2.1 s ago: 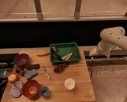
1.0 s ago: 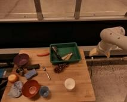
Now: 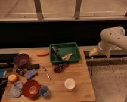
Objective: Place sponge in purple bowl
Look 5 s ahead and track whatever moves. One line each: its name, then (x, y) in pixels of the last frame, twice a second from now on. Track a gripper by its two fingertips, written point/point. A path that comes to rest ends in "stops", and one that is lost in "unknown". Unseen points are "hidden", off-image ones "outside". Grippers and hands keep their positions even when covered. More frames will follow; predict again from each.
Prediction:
robot's right gripper: (91, 56)/(106, 57) (86, 57)/(100, 55) (72, 58)/(84, 52) (62, 60)/(73, 53) (63, 60)/(74, 53) (60, 60)/(70, 52) (46, 61)/(54, 51) (40, 63)/(47, 52) (38, 64)/(44, 53) (26, 72)/(30, 59) (23, 76)/(24, 63)

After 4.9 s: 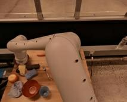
robot's right gripper: (23, 76)/(24, 63) (24, 77)/(25, 65) (25, 80)/(26, 69) (24, 81)/(25, 70) (24, 82)/(24, 71) (24, 83)/(24, 72) (25, 83)/(26, 73) (25, 82)/(27, 72) (28, 82)/(29, 73) (26, 82)/(28, 72) (26, 81)/(27, 72)

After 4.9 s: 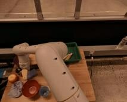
blue sponge: (31, 74) (31, 74) (31, 74) (31, 74) (31, 74) (31, 74) (32, 71) (33, 63) (35, 56) (34, 54) (34, 52)
robot's right gripper: (26, 81)/(27, 72) (26, 81)/(27, 72) (26, 82)/(27, 73) (27, 79)/(27, 76) (28, 80)/(28, 77) (26, 78)/(26, 75) (26, 75)/(26, 71) (27, 66)/(27, 62) (30, 56)/(31, 53) (30, 52)/(31, 49) (31, 52)/(31, 49)

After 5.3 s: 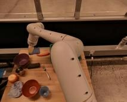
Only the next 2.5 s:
blue sponge: (34, 51) (29, 51) (24, 54) (22, 56) (22, 58) (21, 59)
robot's right gripper: (29, 52)/(29, 49) (25, 53)/(25, 50) (19, 56)/(20, 52) (16, 60)/(16, 53) (16, 61)/(16, 53) (18, 58)/(18, 49)

